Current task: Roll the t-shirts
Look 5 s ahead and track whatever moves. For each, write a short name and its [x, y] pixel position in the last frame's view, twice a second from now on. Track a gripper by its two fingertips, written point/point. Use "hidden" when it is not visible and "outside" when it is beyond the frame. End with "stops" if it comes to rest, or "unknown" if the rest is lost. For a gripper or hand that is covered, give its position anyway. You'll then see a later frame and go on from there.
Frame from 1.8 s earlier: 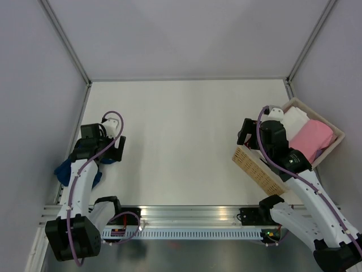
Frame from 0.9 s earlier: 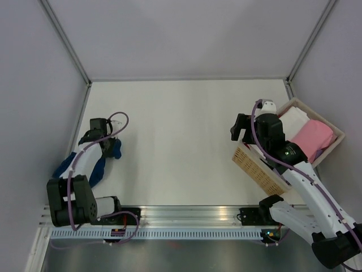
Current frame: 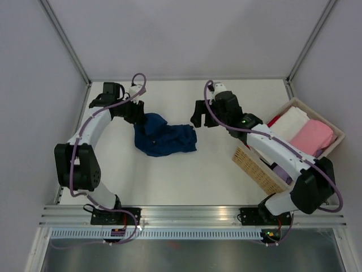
navy blue t-shirt: [163, 137] [163, 138] [162, 140] [164, 138] [169, 127] [166, 114] [169, 120] [174, 133] [179, 146] [180, 147] [177, 145]
robot's left gripper: [143, 119]/[147, 121] [126, 133]/[136, 135] [135, 132]/[145, 136] [137, 136]/[137, 136] [124, 112]/[124, 112] [126, 100]/[126, 100] [135, 146]/[140, 151] [132, 133]/[141, 139] [150, 123]/[158, 129] [149, 128]/[154, 132] [150, 131]/[150, 131]
robot's right gripper: [192, 120]/[207, 117] [179, 145]/[191, 140] [184, 154]/[198, 149] [189, 149]/[189, 149] [197, 114]/[197, 114] [198, 90]/[198, 90] [199, 124]/[210, 122] [204, 121]/[214, 119] [205, 143]/[214, 141] [206, 146]/[215, 145] [207, 150]/[216, 148]

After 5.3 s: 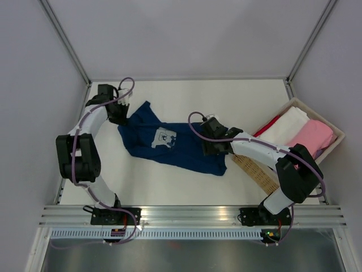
navy blue t-shirt: [173, 143] [157, 144] [156, 145] [157, 146] [155, 142] [153, 130] [158, 116] [163, 93] [159, 122] stops
robot's left gripper: [127, 124]/[127, 124] [115, 143]/[115, 143] [111, 146]/[115, 146] [116, 146]/[116, 146] [101, 129]/[101, 129] [64, 121]/[64, 121] [58, 88]/[58, 88] [73, 107]/[73, 107] [98, 154]/[98, 154] stops
robot's right gripper: [205, 151]/[216, 149] [201, 158]/[211, 155] [205, 159]/[206, 159] [207, 159]/[207, 159] [207, 144]/[207, 144] [219, 125]/[219, 125] [202, 42]/[202, 42] [215, 93]/[215, 93] [208, 154]/[208, 154] [206, 151]/[217, 149] [199, 143]/[208, 141]

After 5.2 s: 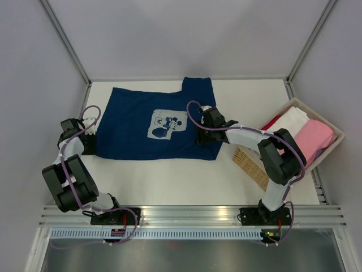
navy blue t-shirt: [160, 122] [161, 120] [162, 118] [163, 115] [163, 115] [164, 114] [164, 114] [164, 114] [163, 120] [163, 126] [162, 133]
robot's left gripper: [95, 152]/[95, 152] [95, 146]/[95, 146] [98, 127]/[98, 127] [102, 121]/[102, 121] [105, 118]/[105, 118] [96, 116]/[108, 117] [97, 127]/[107, 130] [100, 129]/[110, 134] [104, 136]/[104, 136] [94, 155]/[98, 158] [127, 123]/[135, 131]
robot's right gripper: [196, 141]/[204, 139] [204, 136]/[204, 136] [210, 125]/[210, 125] [211, 122]/[211, 122] [210, 119]/[210, 119] [208, 117]/[215, 116] [210, 127]/[217, 126] [211, 143]/[216, 143] [212, 145]/[216, 144] [213, 163]/[218, 162] [197, 135]/[207, 133]

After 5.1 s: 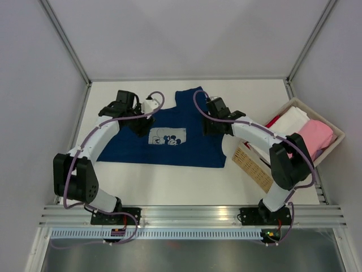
robot's left gripper: [141, 125]/[148, 133] [153, 137]/[159, 145] [153, 136]/[160, 143] [152, 135]/[158, 143] [149, 139]/[155, 147] [131, 137]/[139, 143] [117, 141]/[126, 146] stops
robot's right gripper: [203, 133]/[213, 132] [206, 135]/[210, 134] [207, 138]/[207, 138] [202, 170]/[203, 169] [199, 164]/[207, 160] [192, 148]/[199, 146] [190, 149]/[194, 147] [191, 149]/[191, 149] [188, 137]/[188, 137] [186, 122]/[186, 122] [180, 123]/[184, 120]

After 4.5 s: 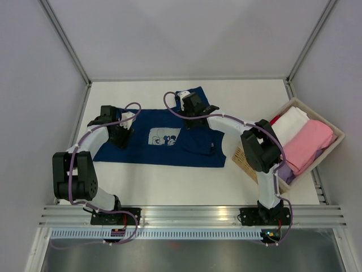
robot's left gripper: [117, 142]/[126, 147] [119, 142]/[128, 147] [143, 125]/[151, 131] [178, 119]/[184, 124] [180, 124]/[184, 127] [183, 126]/[183, 126] [183, 125]/[183, 125] [183, 122]/[183, 122] [182, 121]/[182, 121] [179, 122]/[179, 122] [175, 121]/[178, 122]
robot's right gripper: [187, 124]/[187, 124] [182, 121]/[182, 121] [194, 116]/[199, 115] [211, 128]/[215, 128] [208, 129]/[212, 129] [208, 130]/[208, 130] [209, 126]/[209, 126] [209, 119]/[209, 119] [207, 115]/[207, 115] [207, 117]/[207, 117] [210, 117]/[211, 117]

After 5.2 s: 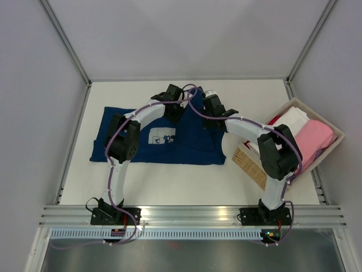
navy blue t-shirt: [162, 133] [162, 133] [162, 133] [162, 133] [162, 133] [162, 133] [162, 132] [162, 132] [162, 133] [163, 142] [164, 152]
robot's left gripper: [175, 121]/[178, 123] [175, 122]/[178, 124] [169, 115]/[172, 117] [95, 133]/[106, 135] [95, 142]/[106, 144] [94, 138]/[103, 141] [92, 136]/[102, 139] [97, 152]/[106, 159] [98, 149]/[105, 155] [101, 156]/[101, 156] [100, 175]/[100, 175]
robot's right gripper: [206, 123]/[206, 123] [212, 138]/[212, 138] [216, 133]/[216, 133] [215, 145]/[216, 145] [215, 150]/[216, 150] [216, 155]/[217, 155] [217, 154]/[219, 154] [213, 158]/[221, 157] [216, 161]/[217, 160] [218, 164]/[218, 164] [223, 180]/[223, 180]

